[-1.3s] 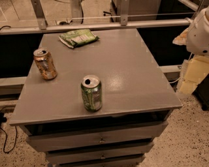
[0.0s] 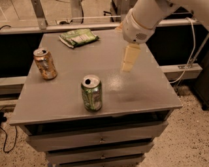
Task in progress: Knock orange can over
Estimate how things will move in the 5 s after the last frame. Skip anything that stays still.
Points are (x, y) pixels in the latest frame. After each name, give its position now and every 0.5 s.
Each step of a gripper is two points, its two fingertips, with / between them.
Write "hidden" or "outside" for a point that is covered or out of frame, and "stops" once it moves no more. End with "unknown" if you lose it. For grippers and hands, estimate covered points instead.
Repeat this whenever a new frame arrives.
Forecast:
orange can: (45, 64) (45, 64) (45, 64) (45, 64) (45, 64) (45, 64) (45, 65) (44, 65) (54, 61) (69, 53) (81, 51)
robot gripper: (124, 71)/(115, 30) (109, 67)/(102, 27) (94, 67)/(89, 30) (77, 70)/(77, 35) (61, 73)/(65, 40) (46, 78)/(54, 45) (36, 79)/(46, 50) (33, 75)/(42, 55) (46, 66)/(53, 53) (64, 58)/(68, 45) (76, 58)/(80, 43)

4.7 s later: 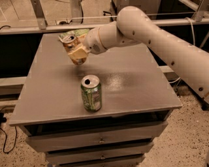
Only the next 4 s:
orange can: (75, 50) (84, 53) (93, 59) (93, 61) (94, 63) (96, 68) (97, 70) stops
robot gripper: (69, 55)/(74, 42) (80, 60)/(82, 45) (91, 67)/(90, 51) (92, 69)/(90, 53) (93, 72)/(90, 55) (95, 77)/(91, 52) (98, 79)/(92, 44) (110, 73)/(106, 37) (128, 65)/(127, 29)

